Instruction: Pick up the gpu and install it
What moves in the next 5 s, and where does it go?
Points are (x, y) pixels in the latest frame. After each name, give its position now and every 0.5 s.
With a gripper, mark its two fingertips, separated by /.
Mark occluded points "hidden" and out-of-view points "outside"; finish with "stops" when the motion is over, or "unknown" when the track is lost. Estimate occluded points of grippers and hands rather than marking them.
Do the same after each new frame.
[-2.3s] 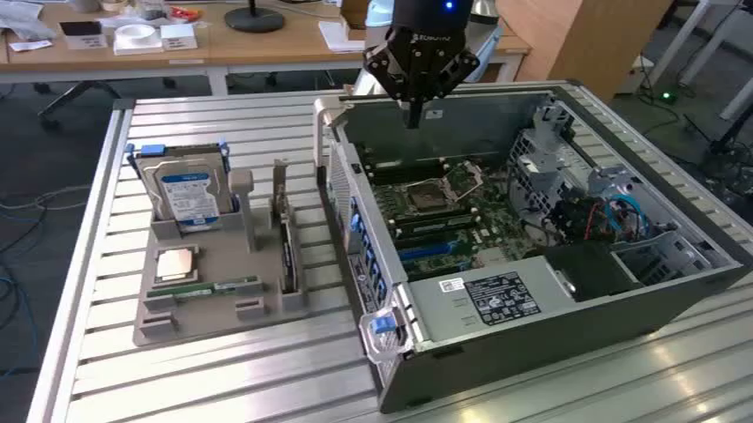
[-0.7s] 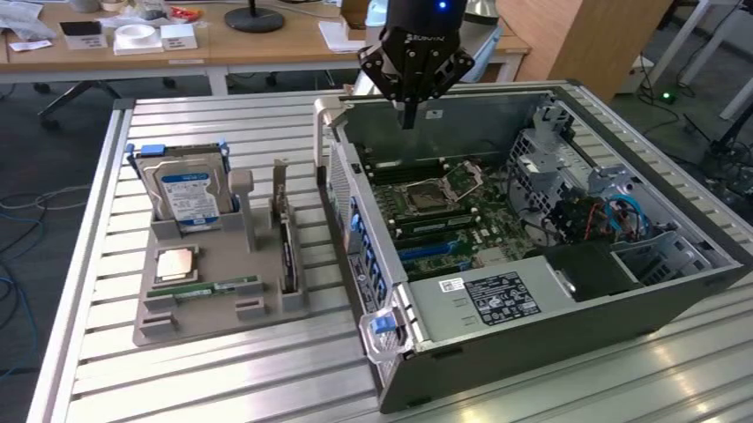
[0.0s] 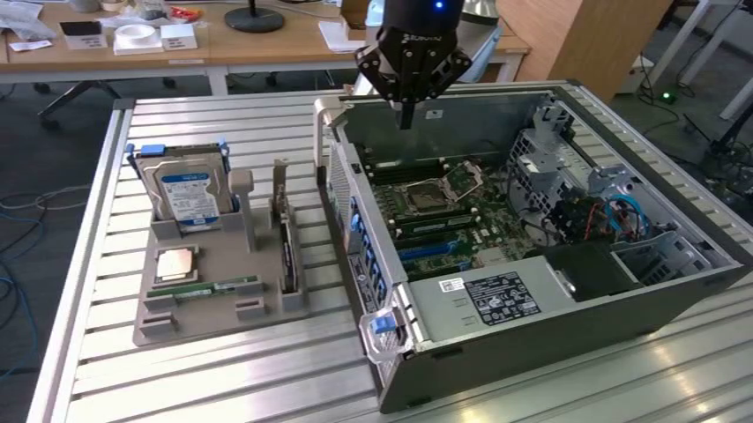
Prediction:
gripper: (401, 127)/(400, 127) (399, 127)/(399, 127) (397, 127)/(397, 127) (395, 127)/(395, 127) (393, 128)/(392, 128) (390, 128)/(390, 128) (388, 128)/(387, 128) (384, 128)/(384, 128) (380, 129)/(380, 129) (376, 129)/(376, 129) (372, 129)/(372, 129)

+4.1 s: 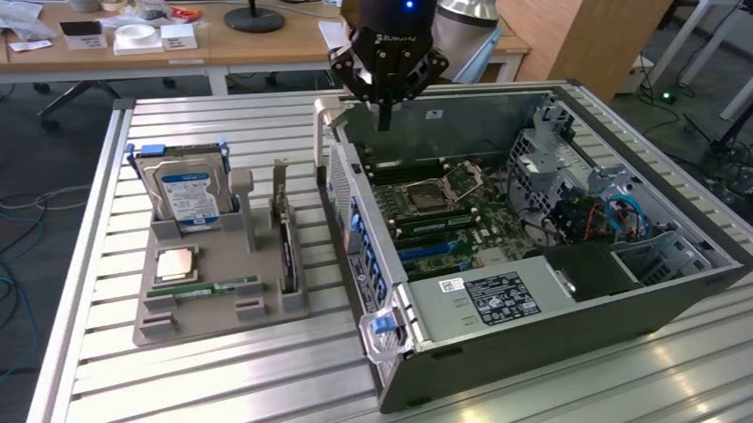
gripper: (380, 129)/(379, 129) (375, 129)/(375, 129) (371, 129)/(371, 129) (367, 130)/(367, 130) (363, 130)/(362, 130) (357, 131)/(357, 131) (352, 131)/(352, 131) (346, 132)/(345, 132) (339, 132)/(338, 132) (329, 133)/(329, 133) (319, 134)/(319, 134)

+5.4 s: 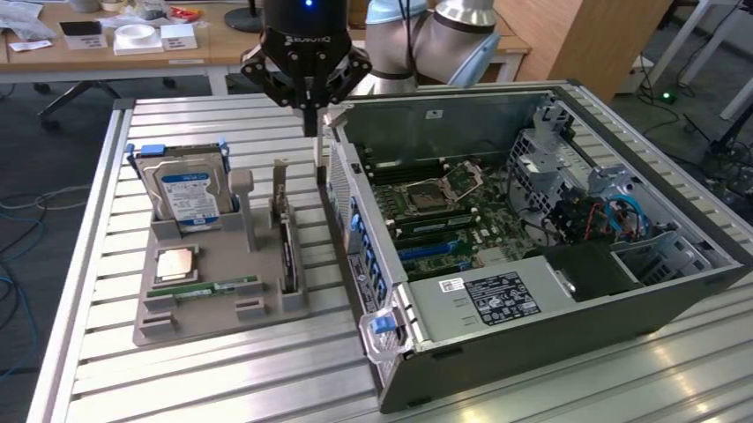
gripper: (310, 135)/(310, 135) (298, 136)/(297, 136) (286, 137)/(285, 137) (275, 138)/(275, 138) (271, 139)/(271, 139) (271, 139)/(271, 139) (273, 146)/(272, 146) (274, 155)/(274, 155) (275, 161)/(275, 161) stops

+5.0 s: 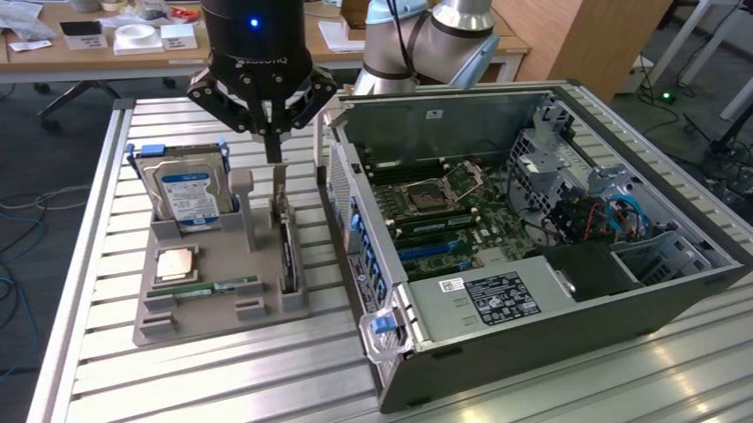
gripper: (275, 161)/(275, 161) (275, 161)/(275, 161) (281, 161)/(269, 162) (290, 160)/(260, 162) (293, 159)/(257, 162) (293, 162)/(257, 164) (293, 162)/(257, 165) (293, 165)/(258, 167) (293, 167)/(258, 170) stops

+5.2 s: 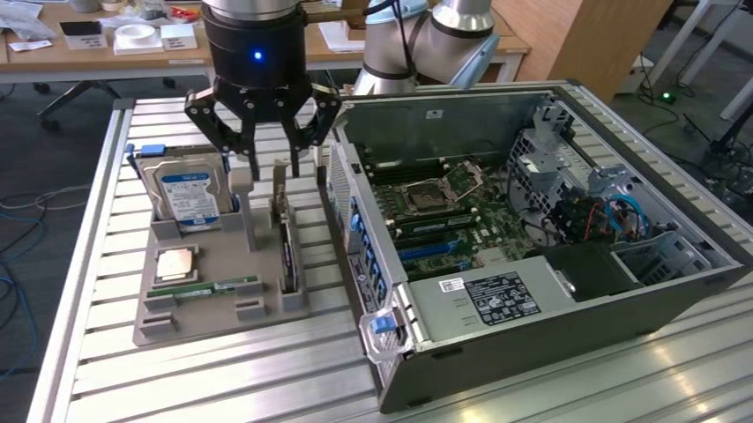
gripper: (294, 174)/(259, 177) (294, 177)/(260, 180) (294, 181)/(260, 184) (295, 186)/(261, 189) (295, 191)/(262, 194) (295, 195)/(262, 198) (296, 199)/(263, 202) stops

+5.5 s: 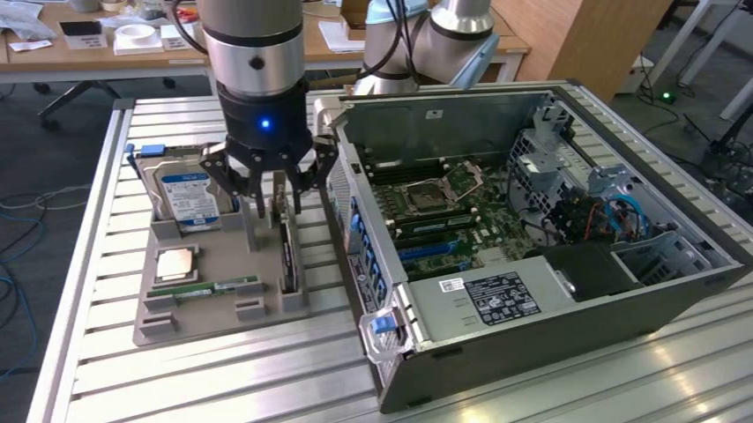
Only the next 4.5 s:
gripper: (296, 209)/(264, 212) (296, 213)/(265, 216) (297, 217)/(266, 220) (297, 221)/(267, 224) (297, 223)/(267, 226) (297, 225)/(267, 228) (297, 228)/(268, 231) (299, 230)/(269, 233) stops

